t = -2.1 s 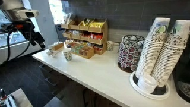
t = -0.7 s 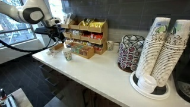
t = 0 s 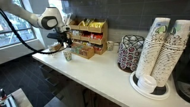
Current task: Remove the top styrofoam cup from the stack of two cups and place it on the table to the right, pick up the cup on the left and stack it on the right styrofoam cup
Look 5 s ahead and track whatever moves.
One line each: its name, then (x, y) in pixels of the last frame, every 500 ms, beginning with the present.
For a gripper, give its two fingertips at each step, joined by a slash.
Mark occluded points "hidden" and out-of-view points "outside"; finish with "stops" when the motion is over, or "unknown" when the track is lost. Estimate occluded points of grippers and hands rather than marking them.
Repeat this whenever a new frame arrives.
patterned paper cup: (67, 54) (67, 54) (67, 54) (67, 54) (68, 54) (68, 52) (68, 47) (69, 44) (71, 46) (73, 48) (77, 57)
gripper: (71, 47)/(64, 46) (72, 50)/(65, 49) (71, 51)/(68, 51) (70, 51)/(70, 50) (70, 48)/(70, 48) (69, 48)/(69, 48) (70, 42)/(69, 42) (70, 38)/(70, 38) (71, 39)/(70, 39) (76, 46)/(76, 46) (79, 54)/(78, 54)

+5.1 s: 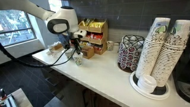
patterned paper cup: (69, 54) (69, 54) (69, 54) (69, 54) (69, 54) (69, 54) (69, 54) (69, 54) (70, 51) (73, 47) (76, 47)
gripper: (79, 54)/(78, 53) (79, 48)/(76, 44) (72, 44)/(67, 40) (71, 45)/(66, 40) (70, 47)/(64, 43) (71, 50)/(65, 46) (72, 53)/(67, 49) (72, 52)/(70, 51) (72, 49)/(72, 49) (75, 41)/(75, 41) (78, 44)/(78, 44)

